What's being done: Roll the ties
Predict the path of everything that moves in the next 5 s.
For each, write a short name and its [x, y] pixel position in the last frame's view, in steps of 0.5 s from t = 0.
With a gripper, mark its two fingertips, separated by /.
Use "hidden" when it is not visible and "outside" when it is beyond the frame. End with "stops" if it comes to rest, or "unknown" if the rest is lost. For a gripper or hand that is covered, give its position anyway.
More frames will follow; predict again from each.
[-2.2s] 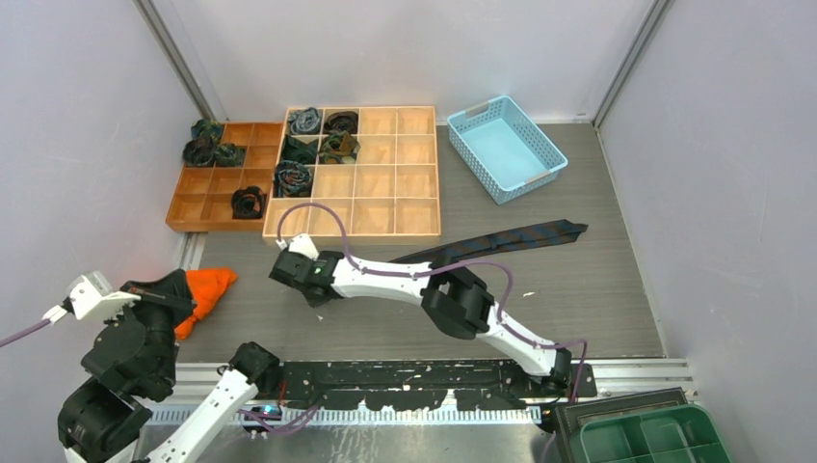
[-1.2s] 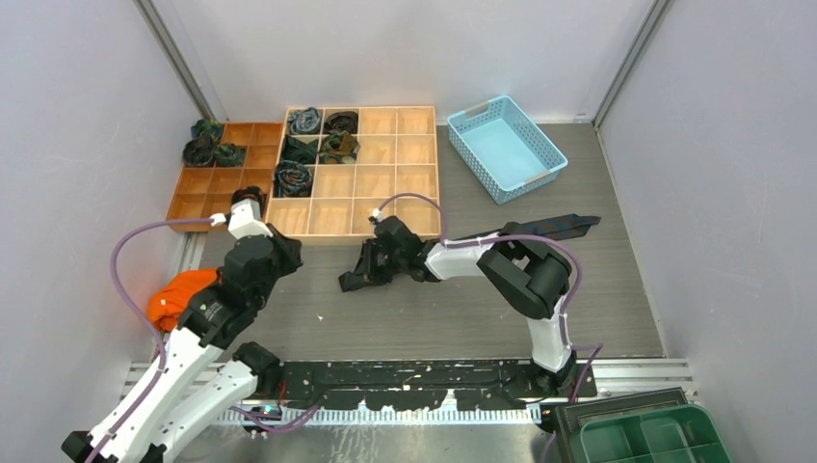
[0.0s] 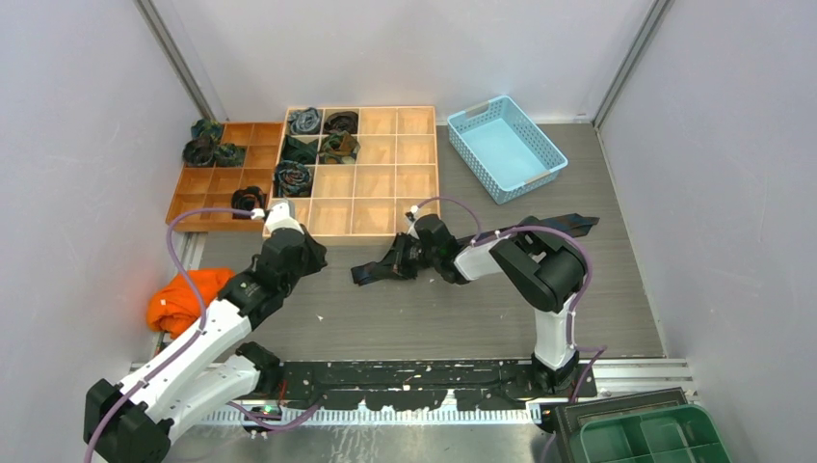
robot's left gripper: [322, 247]/[322, 247] [325, 252]/[325, 252] [338, 252]/[338, 252] [357, 251]/[357, 251] [357, 254]/[357, 254] [338, 243]/[338, 243] [217, 222]/[217, 222] [192, 247]/[192, 247] [212, 239]/[212, 239] [280, 226]/[280, 226] [330, 233]/[330, 233]
robot's right gripper: [373, 273]/[374, 274] [377, 273]/[387, 275] [378, 274]/[390, 272] [387, 295]/[388, 295] [365, 285]/[366, 285] [366, 290]/[374, 288] [327, 281]/[347, 271] [336, 281]/[342, 277] [341, 289]/[344, 287] [368, 272]/[370, 272] [381, 270]/[383, 270]

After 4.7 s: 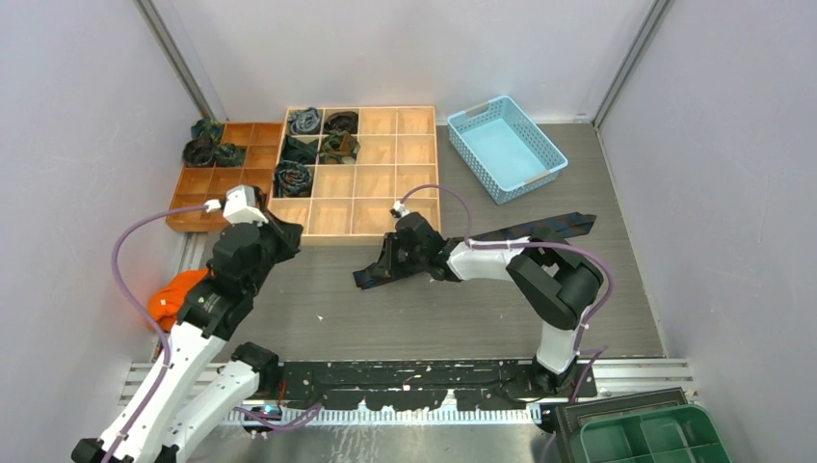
robot's left gripper: [298, 225]/[298, 225] [348, 243]/[348, 243] [356, 252]/[356, 252] [365, 253]/[366, 253] [367, 250]/[367, 250] [373, 253]/[373, 253] [367, 254]/[367, 254] [305, 192]/[305, 192] [249, 237]/[249, 237] [245, 242]/[245, 242] [244, 244]/[244, 244]
robot's right gripper: [373, 274]/[375, 274] [389, 273]/[393, 273] [394, 269]/[408, 268] [400, 261]/[405, 261] [386, 295]/[387, 295] [375, 287]/[375, 287] [374, 279]/[374, 279] [377, 269]/[382, 267] [358, 276]/[376, 265] [363, 275]/[381, 265] [372, 266]/[376, 264]

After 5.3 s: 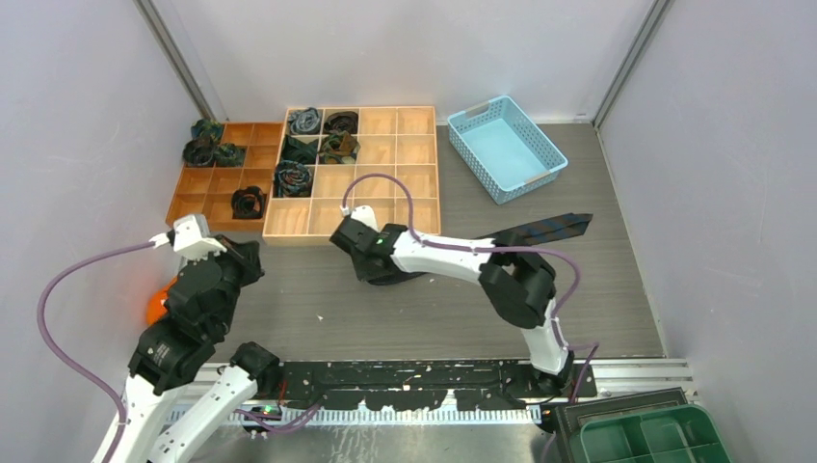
dark blue striped tie: [476, 247] [456, 261] [462, 261] stops
robot's left gripper: [254, 241]/[254, 241] [285, 232]/[285, 232] [315, 229]/[315, 229] [329, 228]/[329, 228] [346, 236]/[346, 236] [352, 244]/[352, 244] [370, 258]/[370, 258] [380, 268]/[380, 268] [380, 276]/[380, 276] [377, 277]/[377, 277] [325, 227]/[325, 227]
robot's right gripper: [365, 273]/[369, 272] [353, 292]/[356, 293] [366, 280]/[368, 282] [382, 286]/[384, 288] [395, 284]/[404, 287] [404, 291]/[412, 292] [408, 297]/[411, 297] [407, 322]/[407, 322] [389, 307]/[389, 307] [381, 302]/[381, 302] [397, 309]/[399, 309]

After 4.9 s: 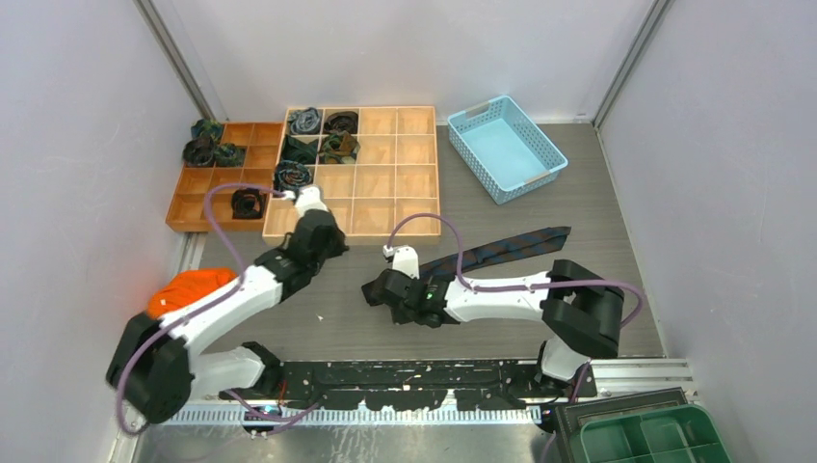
dark blue striped tie: [466, 261] [466, 261] [466, 261] [465, 261] [460, 264] [445, 270] [451, 271] [456, 271] stops
robot's left gripper: [341, 234]/[341, 234] [253, 242]/[253, 242] [246, 254]/[246, 254] [245, 254]/[245, 254] [257, 247]/[257, 247] [290, 231]/[290, 231] [315, 227]/[315, 227] [329, 228]/[329, 228] [350, 242]/[350, 242] [364, 259]/[364, 259] [374, 268]/[374, 268]
robot's right gripper: [397, 310]/[398, 310] [357, 295]/[378, 284] [361, 298]/[383, 282] [372, 290]/[383, 285] [365, 289]/[372, 287] [355, 294]/[360, 295] [368, 291]/[372, 293] [385, 293]/[389, 296] [396, 289]/[410, 292] [411, 307]/[412, 307] [397, 325]/[397, 325]

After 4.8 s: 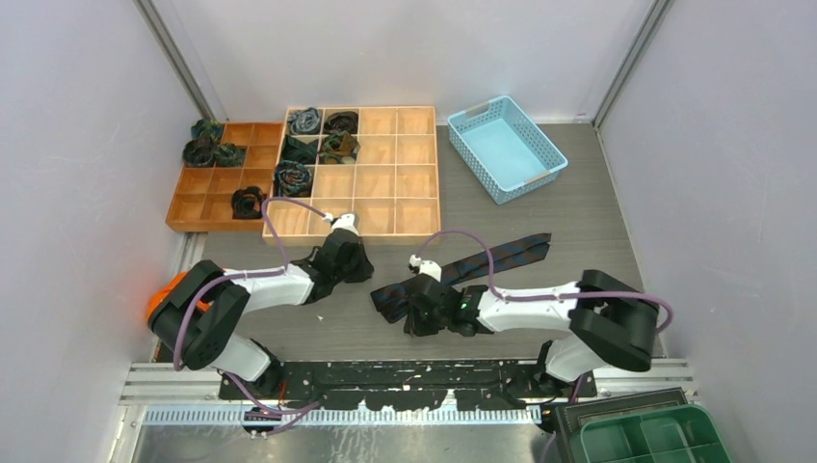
robot's left gripper: [371, 266]/[371, 266] [379, 272]/[379, 272] [378, 276]/[378, 276] [374, 271]/[374, 271] [381, 267]/[381, 267] [363, 256]/[363, 256] [372, 258]/[372, 258] [371, 270]/[371, 270] [372, 268]/[372, 268] [379, 256]/[379, 256] [388, 255]/[388, 255]
robot's right gripper: [406, 328]/[407, 328] [384, 317]/[384, 317] [386, 307]/[386, 307] [410, 313]/[411, 313] [383, 298]/[383, 298] [388, 302]/[388, 302] [389, 304]/[389, 304] [379, 299]/[379, 299] [382, 298]/[382, 298] [402, 303]/[402, 303] [403, 280]/[403, 280]

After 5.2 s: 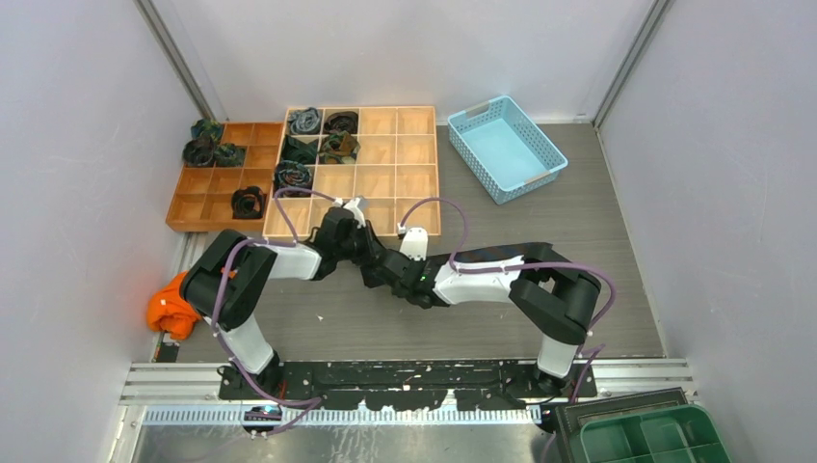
robot's left gripper: [386, 253]/[386, 253] [377, 250]/[377, 250] [399, 274]/[399, 274] [387, 293]/[387, 293] [390, 289]/[390, 289] [394, 286]/[394, 286] [397, 285]/[397, 285] [375, 280]/[375, 280] [273, 246]/[273, 246] [246, 267]/[246, 267] [240, 268]/[240, 268]
robot's right gripper: [403, 284]/[403, 284] [412, 298]/[412, 298] [435, 304]/[435, 304] [451, 307]/[451, 307] [448, 289]/[448, 289] [417, 326]/[418, 326] [413, 304]/[413, 304] [417, 306]/[421, 305] [389, 304]/[411, 291] [376, 311]/[394, 293] [393, 297]/[402, 290]

